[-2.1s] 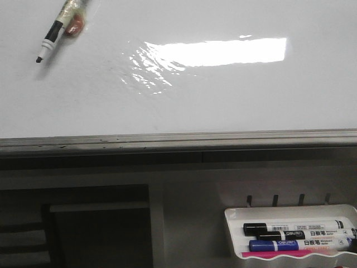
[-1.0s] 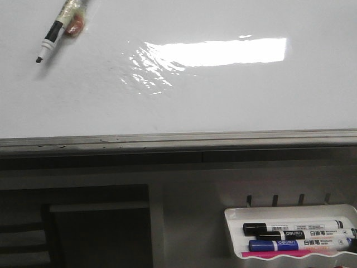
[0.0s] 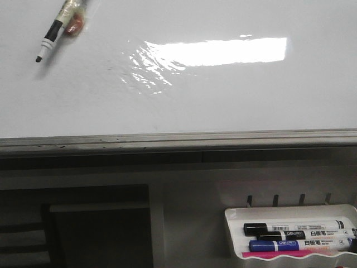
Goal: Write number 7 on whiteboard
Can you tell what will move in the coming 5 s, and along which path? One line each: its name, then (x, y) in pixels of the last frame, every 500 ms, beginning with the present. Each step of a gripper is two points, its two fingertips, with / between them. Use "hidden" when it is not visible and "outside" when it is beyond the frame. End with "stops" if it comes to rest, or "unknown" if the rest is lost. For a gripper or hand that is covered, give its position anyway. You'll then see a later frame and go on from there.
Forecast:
black whiteboard marker with taped red magnet: (62, 23) (62, 23) (62, 23) (62, 23) (62, 23) (80, 23) (164, 33) (252, 40) (254, 34) (259, 13) hidden
left gripper: outside outside outside (38, 11)/(8, 8) (75, 32)/(47, 32) (86, 39)/(72, 33) (157, 63)/(141, 48) (235, 84)/(216, 62) (245, 74)/(224, 54) outside outside
right gripper: outside outside outside outside outside outside outside (329, 22)/(323, 0) (317, 18)/(306, 0) outside outside

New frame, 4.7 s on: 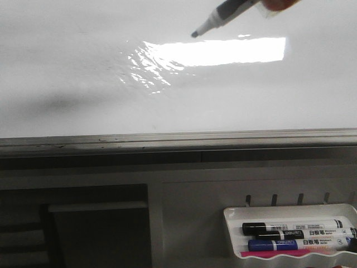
black whiteboard marker with taped red magnet: (262, 0) hidden hidden (187, 4) (203, 14) (223, 23) (216, 23) (210, 24) (211, 26) (213, 27) (206, 22)
left gripper: outside outside outside outside outside outside outside outside (179, 51)/(162, 23) (197, 65)/(187, 35) (195, 58)/(187, 32)
right gripper: outside outside outside outside (221, 6)/(220, 2) (243, 14)/(243, 5) (254, 9)/(249, 2) (265, 5)/(254, 0) (267, 5)/(256, 0) (268, 3)/(257, 0) (271, 7)/(259, 0)

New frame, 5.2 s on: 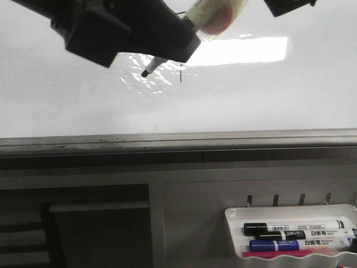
black whiteboard marker with taped red magnet: (201, 19) (57, 0) (59, 16) (60, 29) (61, 31) stops
left gripper: (194, 52)/(185, 27) (70, 0)/(56, 0) (69, 25)/(55, 21) (68, 45)/(55, 38) outside outside outside outside outside outside outside

